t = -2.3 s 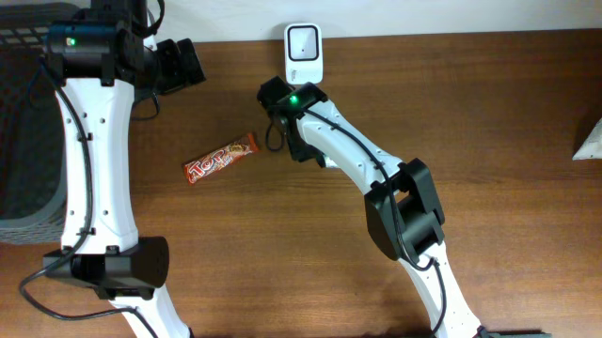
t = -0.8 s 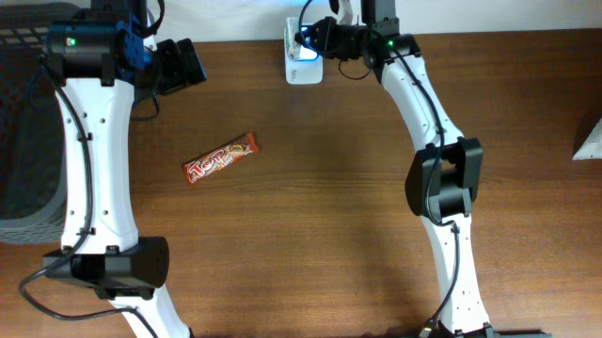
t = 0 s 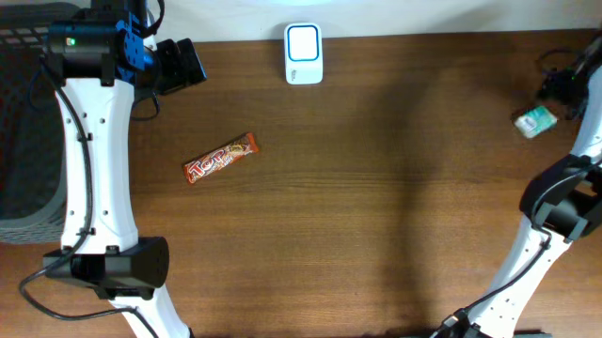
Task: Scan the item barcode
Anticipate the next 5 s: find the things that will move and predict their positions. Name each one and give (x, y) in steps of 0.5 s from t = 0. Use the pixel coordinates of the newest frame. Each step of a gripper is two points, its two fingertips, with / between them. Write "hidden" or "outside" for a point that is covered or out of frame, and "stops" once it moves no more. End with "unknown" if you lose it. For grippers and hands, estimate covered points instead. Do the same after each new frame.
red candy bar: (221, 158) (221, 158) (221, 158) (221, 158) (274, 145) (303, 136) hidden hidden hidden (563, 133) (564, 138)
robot's right gripper: (545, 98)/(586, 116) (372, 71)/(399, 91) (231, 118)/(263, 139) (213, 135)/(235, 158) (263, 159)/(263, 160) (298, 127)/(326, 133) (310, 137)/(310, 137) (302, 34)/(303, 34) (380, 40)/(380, 40) (575, 107)/(577, 108) (573, 59)/outside

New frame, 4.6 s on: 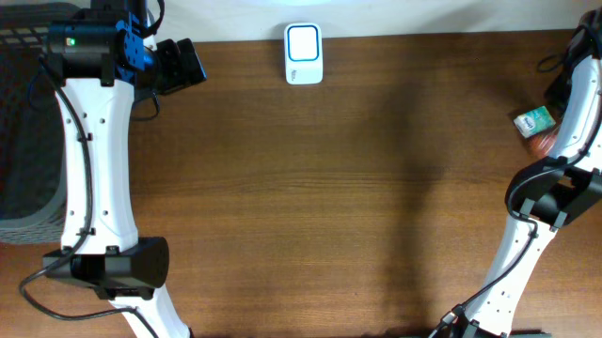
robot's left gripper: (144, 94)/(195, 73) (144, 94)/(195, 73) (144, 94)/(195, 73) (144, 94)/(196, 73) (145, 93)/(197, 73) (145, 93)/(197, 73) (170, 90)/(223, 78) (183, 205)/(231, 204) (152, 223)/(201, 215) (152, 217)/(202, 213) (152, 217)/(202, 213)
robot's right gripper: (569, 110)/(587, 117) (578, 58)/outside (511, 148)/(571, 173) (446, 193)/(504, 190) (415, 207)/(463, 200) (422, 205)/(471, 201) stops

